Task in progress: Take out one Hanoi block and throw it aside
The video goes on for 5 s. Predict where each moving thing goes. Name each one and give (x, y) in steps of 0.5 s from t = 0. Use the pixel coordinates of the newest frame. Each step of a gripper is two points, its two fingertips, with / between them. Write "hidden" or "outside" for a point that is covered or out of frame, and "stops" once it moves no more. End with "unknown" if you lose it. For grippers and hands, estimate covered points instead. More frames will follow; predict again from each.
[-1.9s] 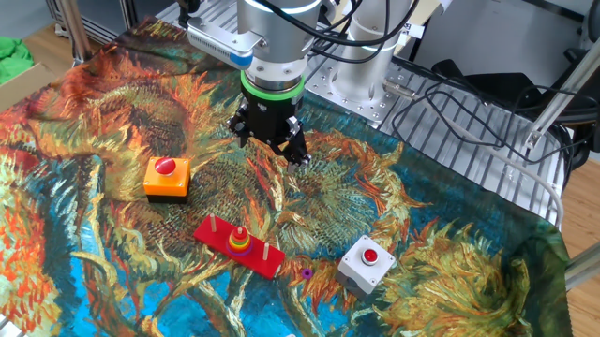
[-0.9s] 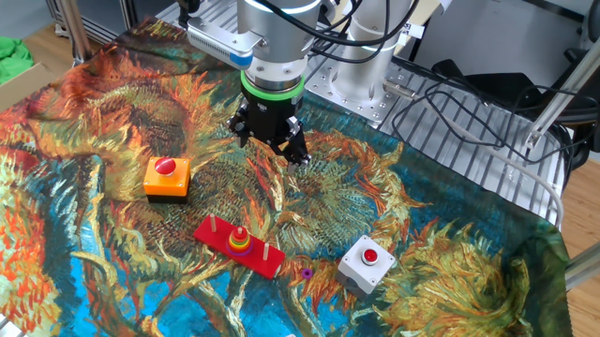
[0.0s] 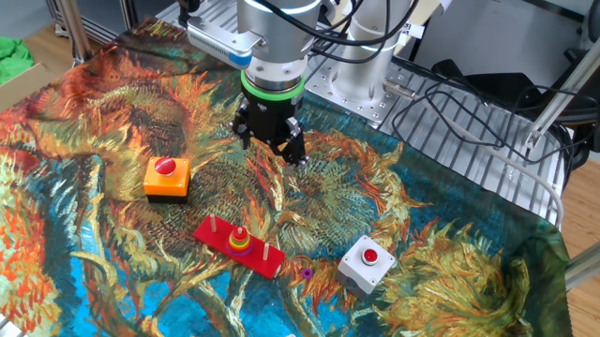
gripper: (287, 169)/(250, 148) (277, 168)/(261, 156) (270, 167)/(269, 167) (268, 175)/(268, 175) (266, 188)/(260, 183) (260, 199)/(253, 193) (259, 211)/(246, 200) stops

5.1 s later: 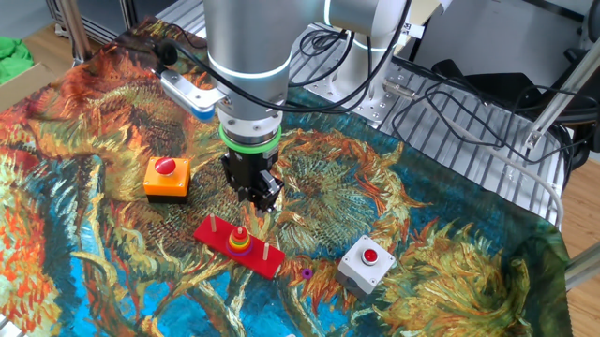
gripper: (259, 215)/(245, 203) (255, 238)/(240, 224) (255, 237)/(239, 224) (249, 239)/(234, 227) (248, 242)/(233, 230) (248, 241)/(232, 229) (249, 240)/(234, 228) (250, 240)/(234, 228) (246, 237)/(238, 231) (246, 234)/(237, 228) (245, 230)/(237, 224)

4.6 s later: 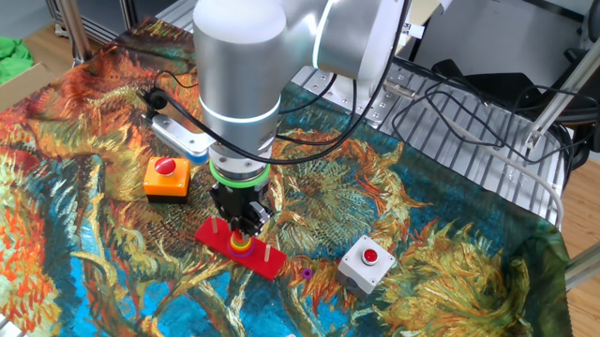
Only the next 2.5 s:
small red Hanoi ring: (240, 233) (243, 227) (245, 221) (252, 217) (261, 214) (267, 212)
gripper: (246, 234)/(237, 228) (245, 230)/(237, 224) (252, 223)/(243, 217) (256, 223)/(248, 216) (266, 219)/(258, 213) (274, 213)/(265, 208)

